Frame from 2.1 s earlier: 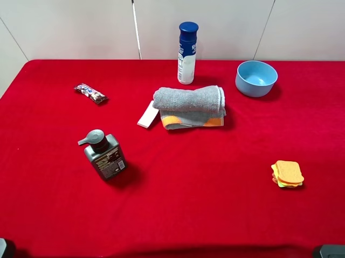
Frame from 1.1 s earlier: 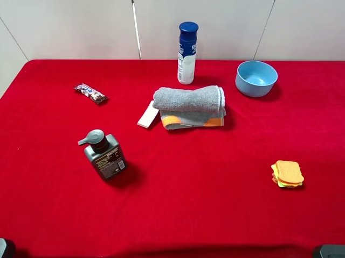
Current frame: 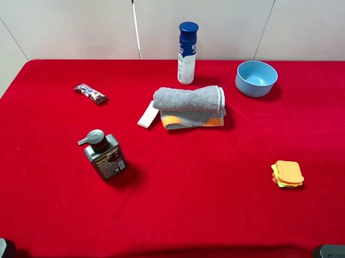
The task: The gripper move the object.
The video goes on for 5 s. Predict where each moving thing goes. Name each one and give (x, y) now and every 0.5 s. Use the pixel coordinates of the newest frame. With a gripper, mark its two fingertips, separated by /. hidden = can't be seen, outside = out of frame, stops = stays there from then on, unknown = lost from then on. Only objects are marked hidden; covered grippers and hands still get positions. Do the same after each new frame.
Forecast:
black two-finger gripper: outside outside outside outside (0, 78)/(18, 63) (6, 75)/(49, 62) (24, 77)/(66, 66) (41, 83)/(81, 70) (59, 90)/(95, 75) (70, 99)/(104, 83) (73, 104)/(106, 89)

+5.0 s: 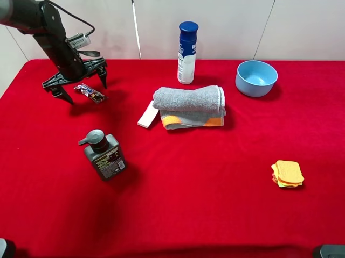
brown wrapped chocolate bar: (91, 94) (91, 94) (91, 94) (89, 94) (86, 94) (86, 93) (85, 80) (111, 68) (149, 59) (185, 56) (216, 70)
black two-finger gripper: (73, 104)/(106, 89) (72, 106)/(106, 91) (71, 108)/(105, 95) (73, 108)/(102, 96) (79, 104)/(95, 98) (82, 102)/(94, 99) (81, 90)/(93, 88) (104, 77)/(116, 77) (140, 68)/(151, 69) (175, 64)/(184, 67) (207, 74)/(214, 80)

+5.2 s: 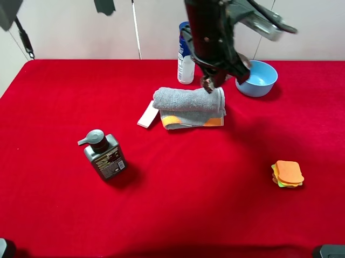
brown wrapped chocolate bar: (226, 74) (235, 96) (243, 117) (250, 134) (250, 134) (244, 139) (239, 143) (234, 146) (230, 150) (226, 154) (224, 156)
black two-finger gripper: (218, 77)/(223, 84) (228, 96)/(232, 104) (237, 115)/(241, 123) (245, 131)/(249, 139) (245, 131)/(249, 139) (240, 135)/(243, 144) (235, 139)/(239, 147) (231, 143)/(234, 151) (226, 147)/(229, 156) (223, 151)/(225, 160) (220, 150)/(224, 162)

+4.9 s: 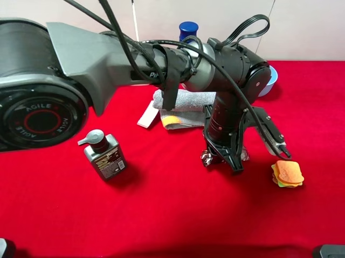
black two-finger gripper: (221, 152)/(224, 161) (219, 146)/(227, 164) (222, 132)/(236, 160) (226, 116)/(247, 154) (240, 56)/(266, 102) (224, 2)/(241, 50) (154, 19)/(164, 87) (56, 73)/(77, 145) (2, 146)/(23, 213) (0, 156)/(12, 216) outside

